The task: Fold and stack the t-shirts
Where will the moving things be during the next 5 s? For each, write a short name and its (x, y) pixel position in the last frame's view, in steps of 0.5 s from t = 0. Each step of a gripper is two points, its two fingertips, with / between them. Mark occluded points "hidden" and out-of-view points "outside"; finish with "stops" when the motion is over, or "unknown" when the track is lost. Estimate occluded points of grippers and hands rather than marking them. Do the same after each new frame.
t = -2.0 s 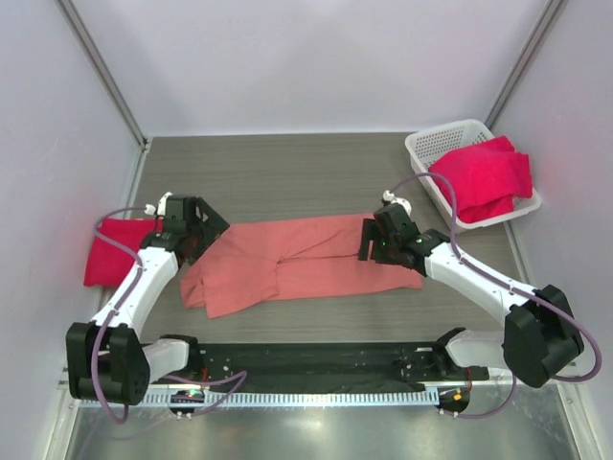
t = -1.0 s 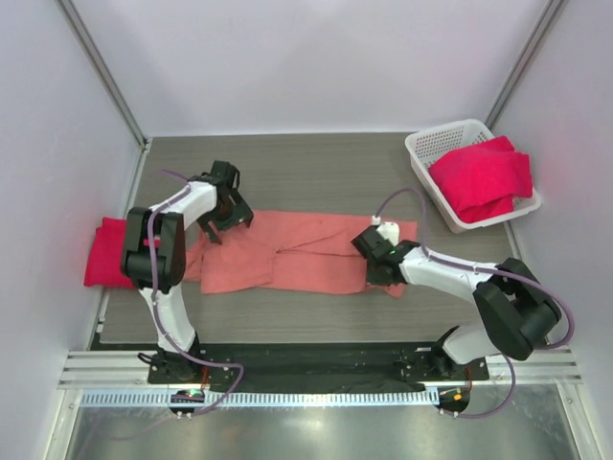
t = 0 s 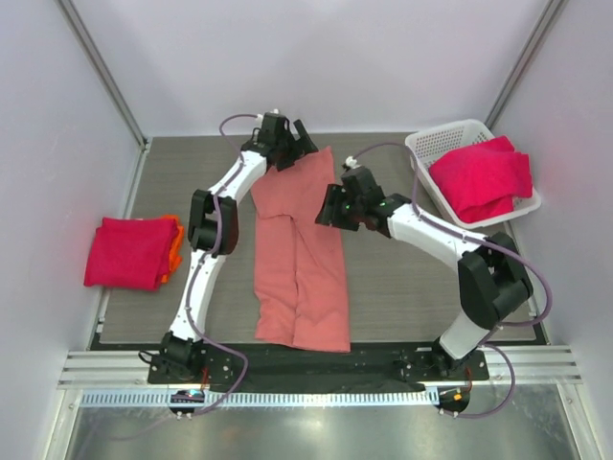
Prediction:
salmon pink t-shirt: (301, 251) (301, 251) (302, 249) (309, 235) (309, 235) (309, 235) (309, 235) (309, 234) (309, 224) (308, 202) (309, 197)
robot's left gripper: (295, 163)/(317, 150) (274, 157)/(296, 143) (261, 196)/(285, 184) (253, 222)/(278, 208) (243, 245)/(267, 231) (246, 302)/(268, 290) (262, 318)/(278, 310) (264, 321)/(267, 319) (268, 287)/(268, 286) (264, 222)/(264, 222) (270, 192)/(276, 188)
robot's right gripper: (316, 223)/(332, 225) (326, 184)/(339, 191) (332, 172)/(332, 172) (347, 158)/(359, 166) (338, 223)/(354, 227) (344, 304)/(358, 307) (346, 318)/(357, 322) (353, 328)/(355, 328) (352, 283)/(352, 283) (349, 216)/(349, 216) (349, 192)/(353, 194)

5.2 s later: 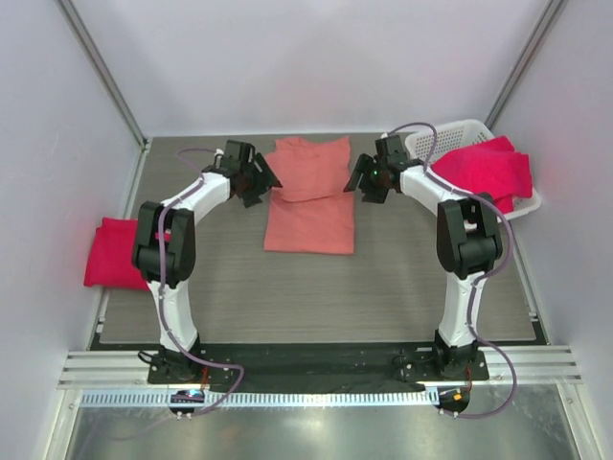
salmon pink t-shirt: (309, 195) (309, 195) (309, 195) (309, 195) (307, 203) (306, 216) (304, 216) (302, 210) stops
robot's left gripper: (263, 200)/(281, 186) (254, 247)/(270, 236) (260, 250)/(270, 243) (270, 247)/(272, 246) (267, 250)/(268, 250) (261, 246)/(262, 246) (262, 212)/(262, 211) (255, 184)/(273, 166) (215, 201)/(243, 186) (185, 236)/(215, 227) (169, 251)/(189, 249)
robot's right gripper: (345, 191)/(362, 200) (351, 244)/(365, 250) (350, 251)/(350, 251) (349, 251)/(350, 251) (352, 247)/(352, 247) (361, 236)/(362, 236) (350, 200)/(350, 200) (340, 169)/(356, 178) (337, 197)/(352, 203) (334, 198)/(341, 201) (333, 199)/(339, 202)

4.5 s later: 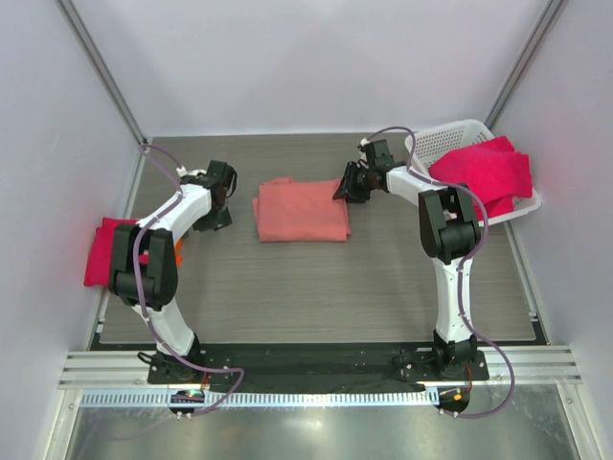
salmon pink t-shirt: (302, 210) (301, 210) (303, 211) (319, 209) (323, 209) (323, 206) (325, 202) (324, 208) (309, 214) (284, 213) (252, 217)
folded crimson t-shirt: (131, 252) (131, 252) (139, 251) (198, 233) (214, 228) (214, 228) (214, 228) (214, 228) (213, 231) stops
folded orange t-shirt: (140, 250) hidden hidden (215, 225) (215, 225) (215, 225) (215, 225) (215, 225) hidden hidden (213, 232)
robot's left gripper: (184, 237)/(214, 229) (168, 252)/(186, 250) (179, 253)/(179, 253) (241, 210)/(258, 207) (257, 199)/(286, 189) (278, 196)/(300, 187) (280, 189)/(295, 182) (295, 183)/(295, 183) (281, 190)/(282, 190) (245, 196)/(245, 195) (197, 196)/(197, 196)
robot's right gripper: (334, 198)/(341, 201) (333, 199)/(339, 202) (339, 200)/(339, 200) (357, 198)/(368, 204) (357, 192)/(374, 200) (353, 187)/(366, 192) (353, 181)/(363, 185) (353, 182)/(354, 183) (342, 198)/(342, 198) (318, 184)/(319, 184) (282, 164)/(283, 164)

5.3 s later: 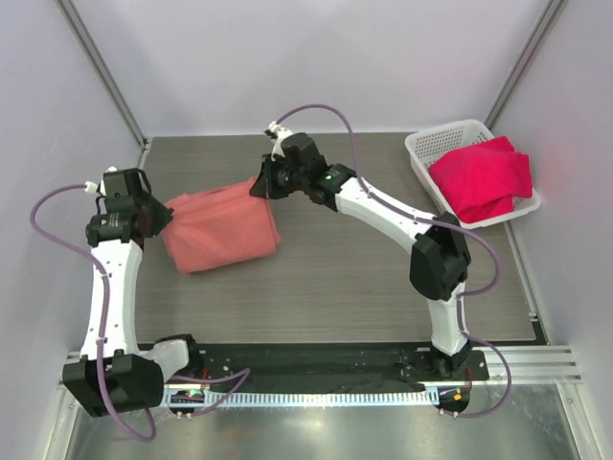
salmon pink t-shirt: (220, 226) (213, 232) (212, 230) (212, 218) (212, 199) (210, 199) (209, 206) (212, 211) stops
robot's left gripper: (168, 217)/(168, 217) (162, 229)/(162, 229) (163, 221)/(163, 221) (165, 206)/(166, 206) (160, 198)/(160, 198) (159, 199)/(159, 198) (159, 196)/(159, 196) (150, 206)/(163, 178) (188, 185)/(208, 161) (255, 178)/(277, 162) (264, 196)/(285, 188)
robot's right gripper: (255, 191)/(255, 191) (236, 192)/(237, 192) (233, 190)/(233, 190) (235, 180)/(235, 180) (233, 154)/(234, 153) (230, 161)/(231, 161) (230, 163)/(231, 163) (234, 162)/(254, 162) (281, 152)/(299, 153) (332, 182)/(348, 185) (345, 182)/(361, 185)

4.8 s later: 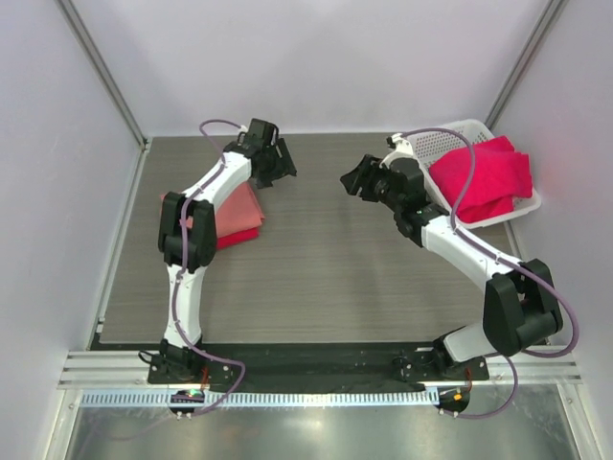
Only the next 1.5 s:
salmon pink t-shirt: (212, 211) (202, 216) (160, 226) (153, 228)
folded crimson t-shirt: (213, 223) (203, 226) (160, 238) (153, 240)
folded orange t-shirt: hidden (204, 225) (165, 237) hidden
robot's left gripper: (274, 184)/(294, 174) (247, 213)/(271, 208) (219, 236)/(248, 225) (233, 236)/(264, 231)
robot's right gripper: (342, 178)/(359, 181) (351, 188)/(367, 191) (361, 196)/(385, 200) (394, 210)/(424, 218)

